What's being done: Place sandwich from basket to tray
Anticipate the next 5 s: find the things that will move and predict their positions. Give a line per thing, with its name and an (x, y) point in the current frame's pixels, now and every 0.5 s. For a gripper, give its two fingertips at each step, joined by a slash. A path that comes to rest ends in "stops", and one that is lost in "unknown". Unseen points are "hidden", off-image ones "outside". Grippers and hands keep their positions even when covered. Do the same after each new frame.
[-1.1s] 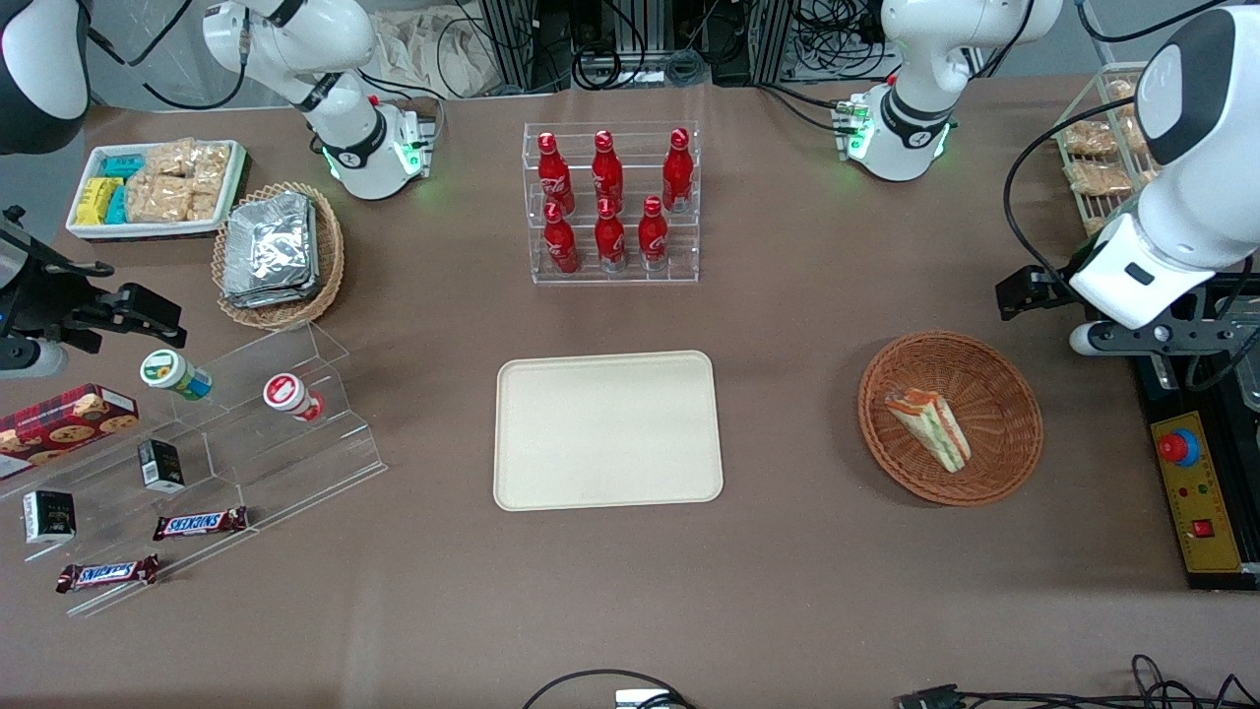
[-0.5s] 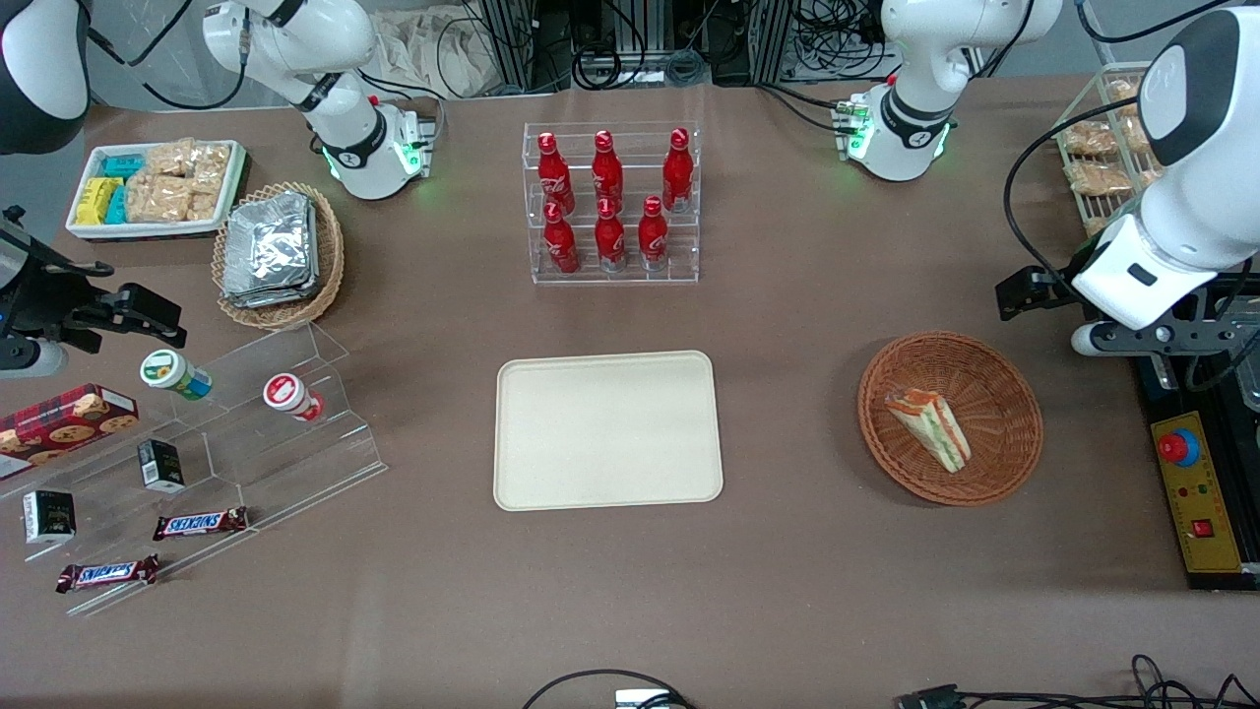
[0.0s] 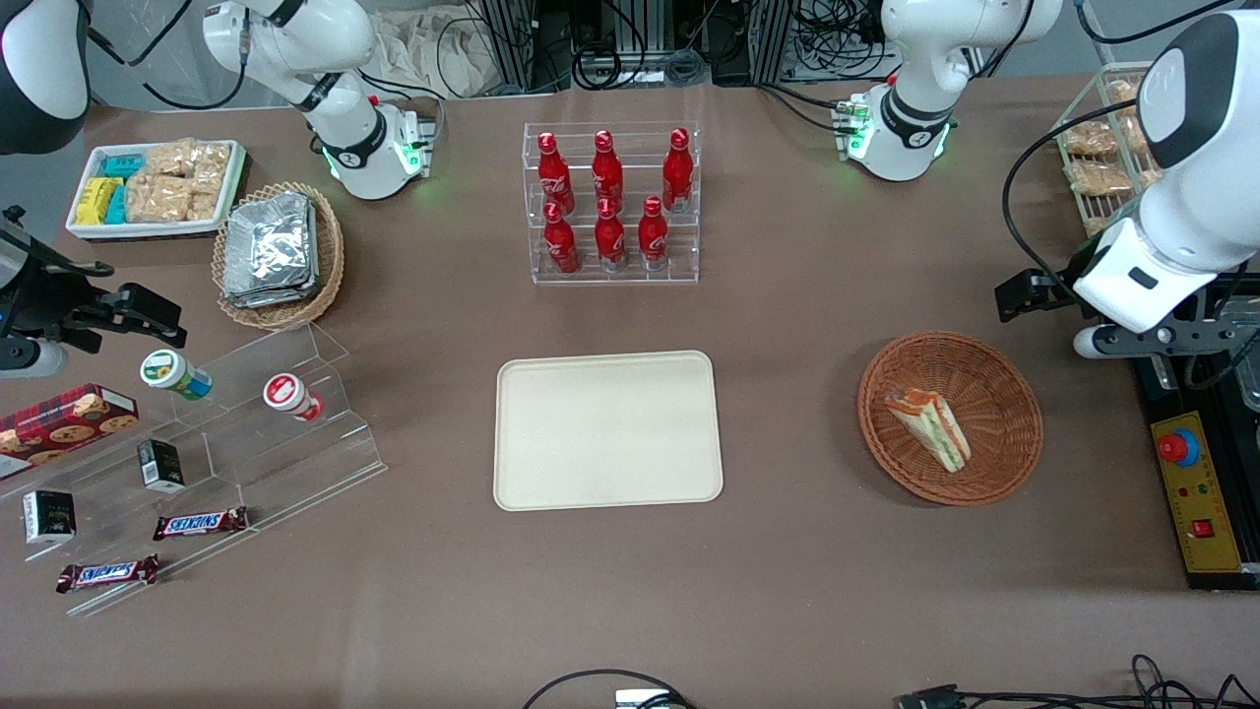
wrapped triangular sandwich: (931, 427) (931, 427) (931, 427) (931, 427) (931, 427) (931, 427) (959, 415) (899, 408) (773, 404) hidden hidden
gripper: (1004, 315)/(1080, 310) (976, 342)/(1033, 312) (954, 391)/(1003, 356) (930, 427)/(974, 392) (915, 442)/(954, 406) (914, 432)/(939, 410) (948, 404)/(962, 399) (914, 390)/(928, 391) (765, 385)/(777, 385) (700, 398)/(711, 398) (685, 402)/(695, 402)

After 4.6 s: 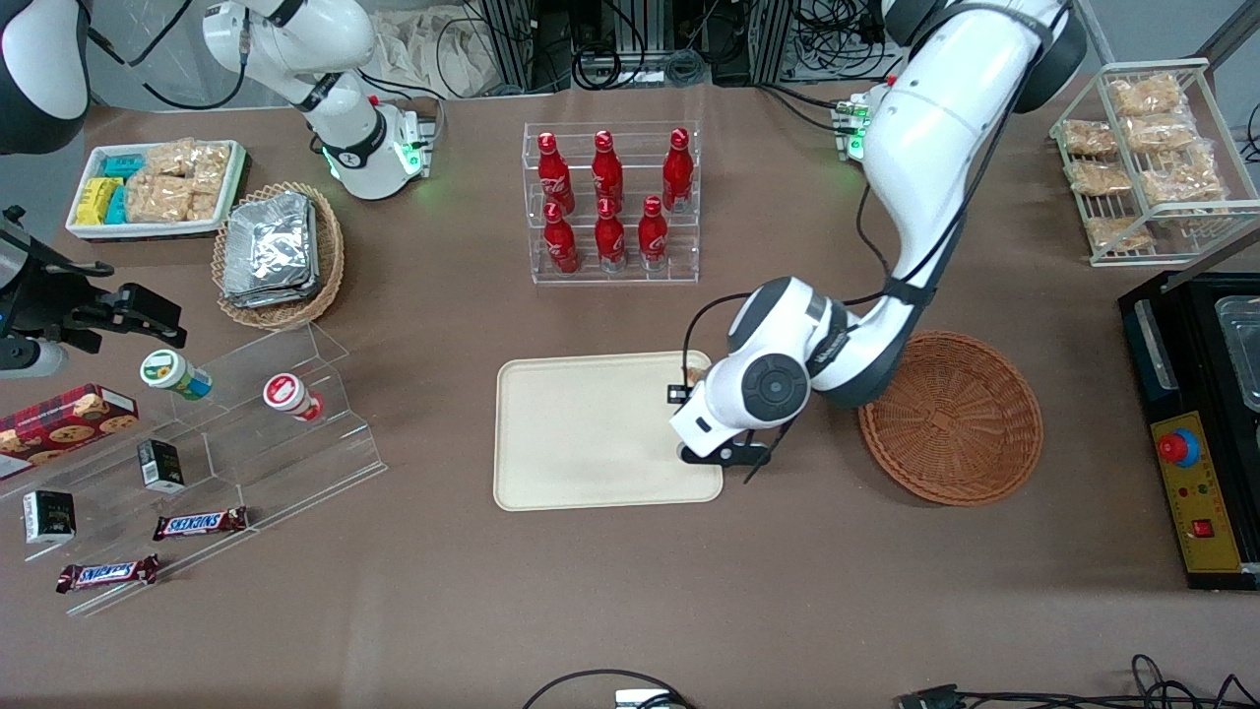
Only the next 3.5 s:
gripper: (694, 398)/(705, 398) (686, 403)/(697, 404) (670, 412)/(718, 414) (745, 408)/(809, 405) (912, 339)/(990, 334) (975, 310)/(1053, 308) (978, 299)/(1055, 298) (992, 300)/(1068, 298)

